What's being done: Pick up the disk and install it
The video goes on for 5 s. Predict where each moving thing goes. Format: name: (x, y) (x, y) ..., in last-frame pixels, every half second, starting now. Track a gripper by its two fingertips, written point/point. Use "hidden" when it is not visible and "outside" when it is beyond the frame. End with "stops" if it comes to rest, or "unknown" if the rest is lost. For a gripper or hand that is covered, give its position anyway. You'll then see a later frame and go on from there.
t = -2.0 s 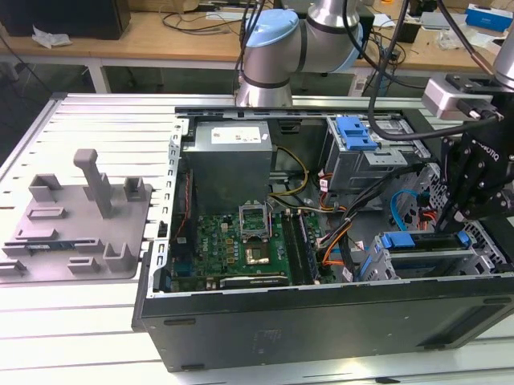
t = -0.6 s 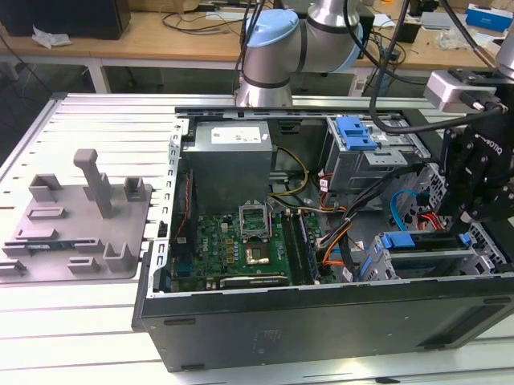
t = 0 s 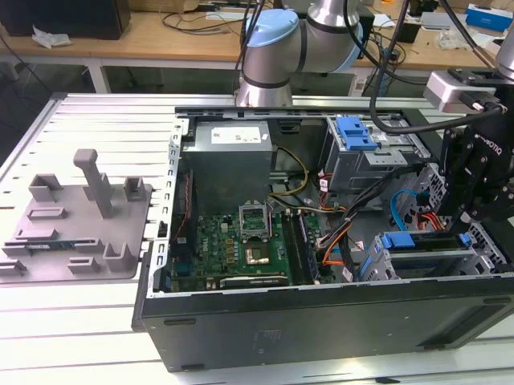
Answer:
gripper: (445, 216)/(456, 231) (445, 216)/(456, 231) (445, 215)/(456, 231) (442, 207)/(453, 221) (449, 203)/(462, 215) (439, 192)/(452, 201) (429, 191)/(441, 201) (421, 191)/(433, 201) stops

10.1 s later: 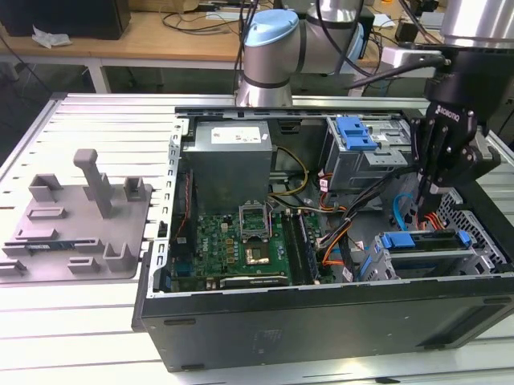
gripper: (425, 205)/(427, 208) (427, 210)/(429, 213) (428, 214)/(430, 217) (429, 216)/(431, 219) (428, 216)/(430, 219) (429, 218)/(431, 222) (431, 219)/(433, 223) stops

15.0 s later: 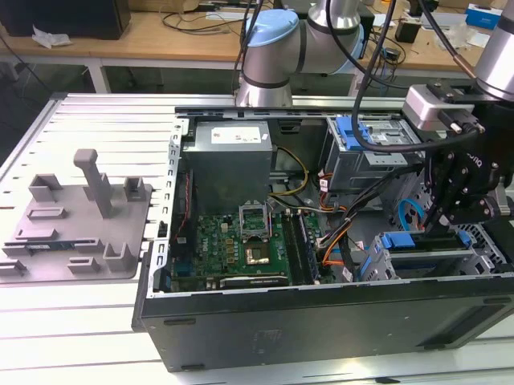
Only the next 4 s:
gripper: (432, 228)/(434, 232) (431, 229)/(434, 233) (430, 230)/(433, 234) (430, 230)/(433, 235) (433, 220)/(441, 232) (437, 214)/(445, 226) (443, 217)/(443, 217) stops

